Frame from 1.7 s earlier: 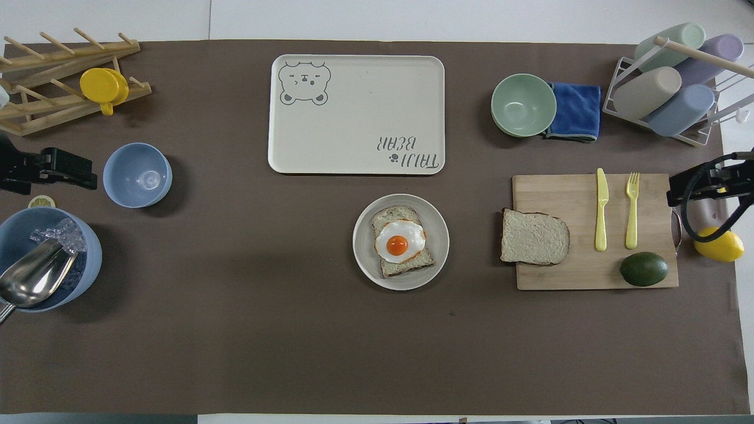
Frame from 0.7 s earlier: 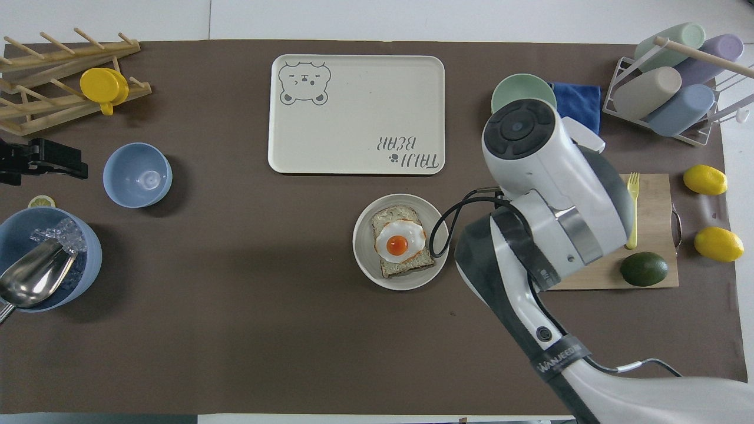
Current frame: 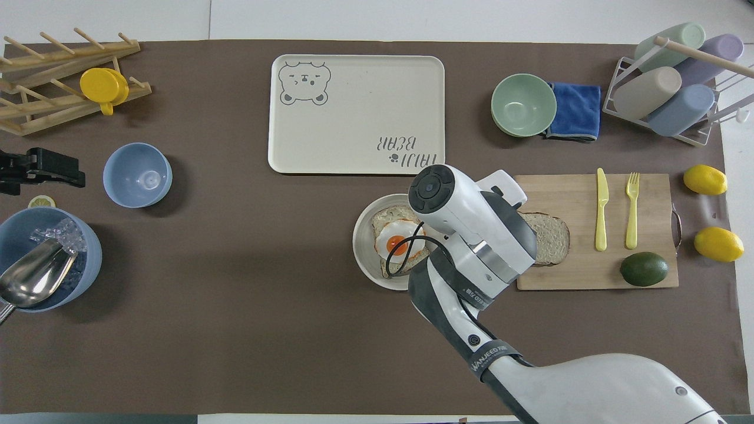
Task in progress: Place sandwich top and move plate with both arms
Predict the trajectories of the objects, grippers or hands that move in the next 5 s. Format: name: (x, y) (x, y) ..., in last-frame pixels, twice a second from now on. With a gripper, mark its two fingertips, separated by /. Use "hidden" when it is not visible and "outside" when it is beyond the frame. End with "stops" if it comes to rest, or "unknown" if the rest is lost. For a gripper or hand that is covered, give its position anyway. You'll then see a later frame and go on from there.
plain bread slice: (535, 237) (535, 237) (535, 237) (533, 238) (512, 240) (458, 241) (411, 242) (399, 243) (397, 243) hidden (396, 243)
robot's left gripper: (78, 179)/(17, 187) (87, 185)/(26, 193) (89, 188)/(29, 195) (91, 190)/(31, 197) (94, 193)/(35, 200) (101, 195)/(43, 202) (105, 196)/(48, 203) (109, 195)/(54, 203) (109, 194)/(55, 203) (110, 195)/(56, 204) (121, 194)/(69, 204)
robot's right gripper: (525, 240)/(483, 236) (528, 243)/(494, 238) (533, 246)/(500, 242) (528, 248)/(518, 248) (516, 257)/(511, 257) (478, 247)/(473, 247) (424, 260)/(419, 260) (410, 256)/(405, 256) (397, 257)/(388, 257) (397, 250)/(363, 250) (432, 212)/(384, 207)

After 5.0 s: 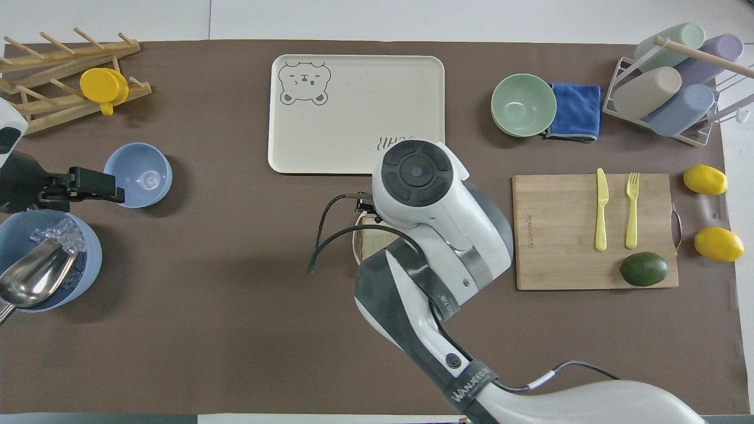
robot's left gripper: (122, 194)/(70, 204) (202, 213)/(156, 222) (290, 237)/(246, 243) (338, 243)/(297, 251) (353, 234)/(315, 243) (354, 233)/(315, 242) (364, 240)/(325, 248) (369, 242)/(330, 250) (362, 245)/(344, 249) (362, 243)/(352, 245) (360, 244)/(358, 245)
robot's right gripper: (435, 211)/(387, 205) (567, 208)/(507, 201) (696, 230)/(623, 231) (702, 206)/(633, 206) (711, 225)/(641, 224) (719, 224)/(651, 223) (731, 224)/(662, 223) stops

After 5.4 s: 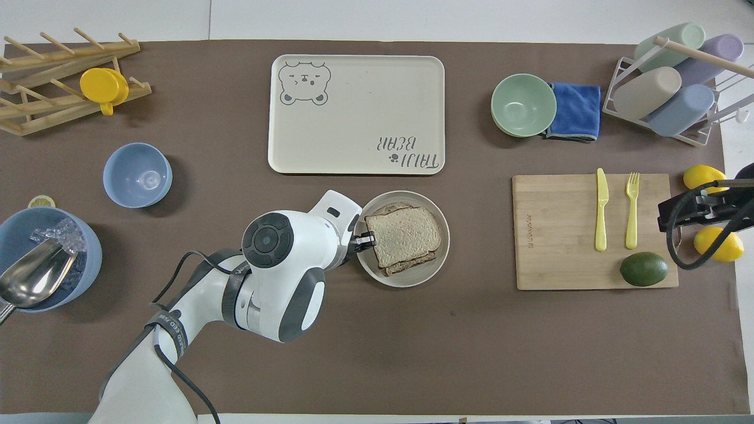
plain bread slice: (403, 236) (397, 219) (380, 177) (357, 130) (343, 107) (336, 104) (342, 102) stops
round white plate: (402, 239) (397, 224) (381, 184) (361, 138) (346, 115) (339, 112) (344, 109) stops
bread slice with fried egg: (402, 239) (397, 224) (382, 187) (362, 142) (348, 119) (341, 115) (346, 113) stops
robot's left gripper: (360, 244)/(358, 245) (359, 237)/(357, 238) (336, 200)/(334, 201) (318, 163)/(316, 164) (310, 139)/(309, 140) (297, 129)/(296, 130) (308, 127)/(306, 128) (313, 125)/(301, 133) (275, 105)/(243, 129) (187, 108)/(144, 127) (103, 145)/(46, 151)

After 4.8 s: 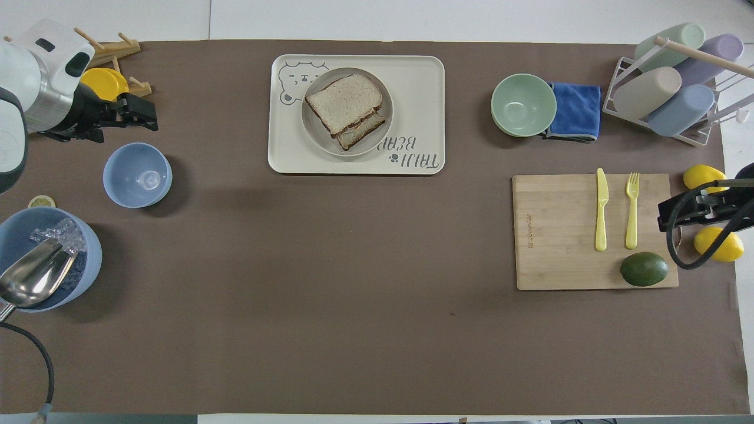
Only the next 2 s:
robot's left gripper: (151, 123)/(101, 135) (72, 170)/(12, 175) (70, 188)/(8, 192) (98, 203)/(38, 204) (83, 195)/(21, 196)

